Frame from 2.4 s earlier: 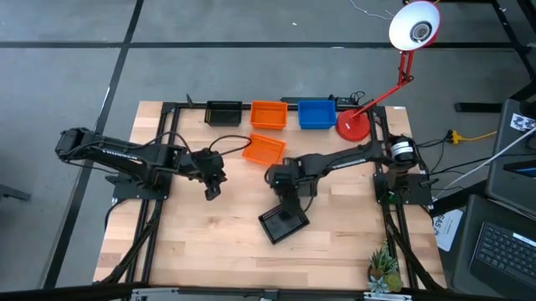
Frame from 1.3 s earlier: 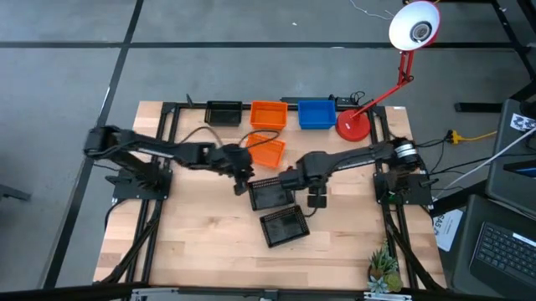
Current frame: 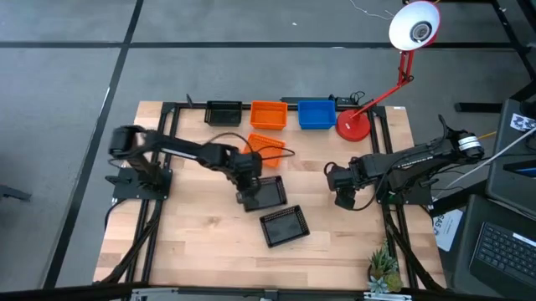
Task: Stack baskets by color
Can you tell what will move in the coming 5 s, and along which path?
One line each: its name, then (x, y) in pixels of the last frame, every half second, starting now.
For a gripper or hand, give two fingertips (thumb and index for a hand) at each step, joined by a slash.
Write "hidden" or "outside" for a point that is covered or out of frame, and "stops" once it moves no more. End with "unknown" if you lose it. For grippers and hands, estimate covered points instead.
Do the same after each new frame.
black basket: (265, 194) (238, 145) (223, 116) stops
black basket: (284, 226) (284, 226) (284, 226) (284, 226) (284, 226) (284, 226) (284, 226) (284, 228) (289, 236) (289, 236) (280, 225)
robot's left gripper: (253, 186)/(253, 186) (221, 118)/(221, 118) (213, 102)/(213, 102) (213, 94)/(213, 97) (235, 113)/(236, 117) (270, 188)/(270, 192) (278, 208)/(279, 214) (275, 208)/(277, 213) (284, 214)/(285, 219) (288, 240)/(288, 246) (283, 235)/(283, 240)

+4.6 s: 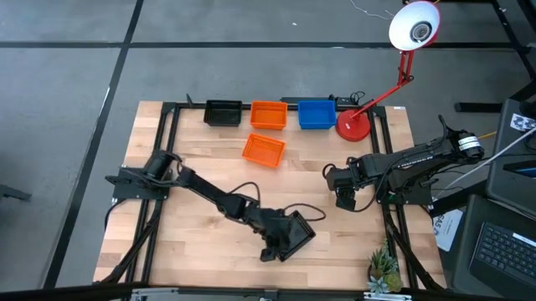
black basket: (289, 236) (278, 223) (266, 211) (250, 203) (234, 195) (228, 191) (228, 191) (228, 191) (228, 191) (228, 191) (228, 181)
robot's left gripper: (292, 244)/(291, 249) (278, 230)/(278, 235) (251, 205)/(252, 211) (240, 185)/(241, 191) (238, 173)/(239, 179) (220, 159)/(221, 165) (206, 150)/(209, 155) (213, 156)/(216, 160) (222, 169)/(225, 173) (227, 172)/(230, 176) (226, 179)/(228, 184)

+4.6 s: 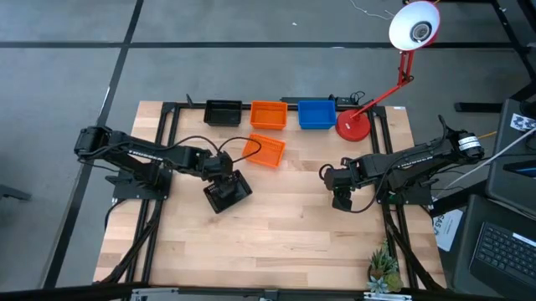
black basket: (228, 191) (228, 178) (226, 158) (223, 129) (221, 112) stops
robot's left gripper: (227, 174)/(229, 178) (227, 181)/(228, 184) (228, 116)/(228, 116) (222, 97)/(222, 97) (225, 98)/(225, 98) (225, 95)/(225, 96) (228, 91)/(228, 93) (233, 126)/(233, 128) (216, 176)/(216, 177) (216, 186)/(216, 188) (225, 174)/(225, 176)
robot's right gripper: (335, 192)/(337, 185) (335, 192)/(337, 185) (335, 192)/(336, 185) (334, 192)/(336, 185) (334, 192)/(336, 185) (333, 192)/(335, 185) (333, 193)/(335, 185) (324, 191)/(327, 183) (292, 164)/(295, 156) (286, 151)/(289, 143) (276, 143)/(279, 136)

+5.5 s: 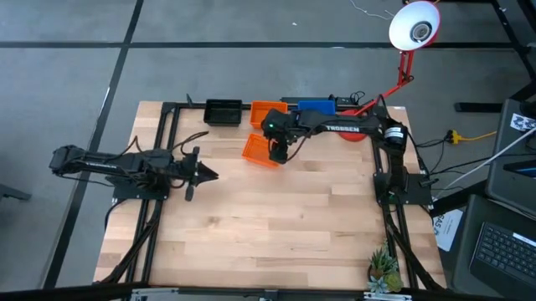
orange basket: (264, 150) (264, 150) (263, 133) (262, 116) (261, 99) (270, 100) (272, 106) (270, 113) stops
hand on the right: outside outside outside outside (310, 288)/(303, 273) (330, 279)/(327, 266) (332, 277)/(330, 266) (331, 278)/(329, 266) outside outside outside
robot's right gripper: (274, 148)/(277, 141) (270, 144)/(272, 137) (274, 144)/(276, 138) (275, 144)/(275, 144) (271, 90)/(271, 90) (279, 90)/(279, 90) (280, 99)/(280, 99) (279, 100)/(280, 96) (276, 115)/(278, 112) (286, 155)/(287, 150) (317, 174)/(317, 169)

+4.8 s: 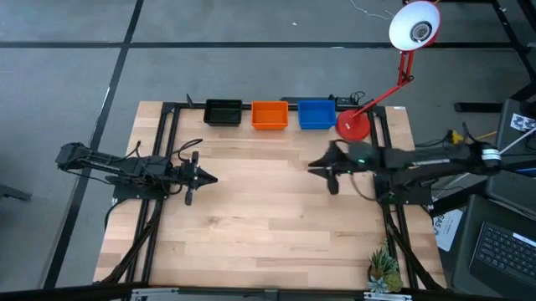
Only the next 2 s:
robot's right gripper: (306, 171)/(307, 166) (328, 173)/(327, 169) (337, 171)/(336, 165) (342, 168)/(341, 163) (346, 166)/(344, 161)

